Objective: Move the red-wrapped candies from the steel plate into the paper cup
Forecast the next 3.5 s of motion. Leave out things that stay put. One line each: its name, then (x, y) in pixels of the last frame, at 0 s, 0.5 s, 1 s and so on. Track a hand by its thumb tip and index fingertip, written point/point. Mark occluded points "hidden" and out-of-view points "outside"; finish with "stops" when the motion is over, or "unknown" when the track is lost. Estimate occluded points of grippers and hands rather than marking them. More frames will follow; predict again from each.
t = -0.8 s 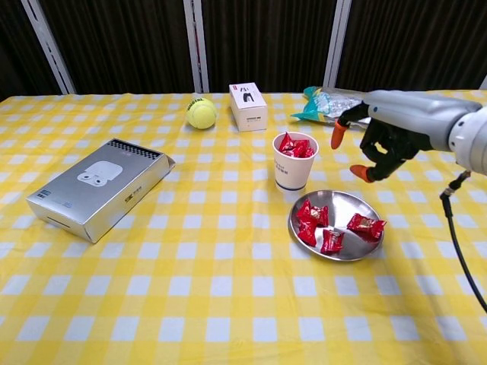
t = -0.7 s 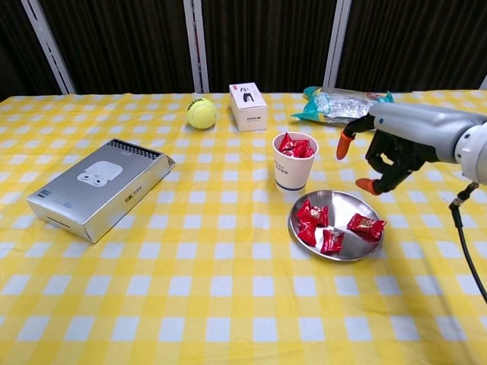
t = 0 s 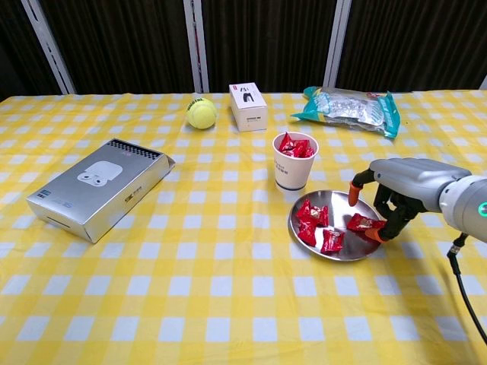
red-wrapped candy: (366, 226) (369, 228) (371, 231) (345, 182) (319, 141) (308, 143) stops
five-fingered robot hand: (366, 233)/(352, 205) (366, 239)/(358, 221) (364, 235)/(362, 227) (339, 186)/(337, 180) (314, 144)/(312, 137) (302, 145)/(295, 130) (322, 137)/(307, 104) (350, 122)/(331, 81)

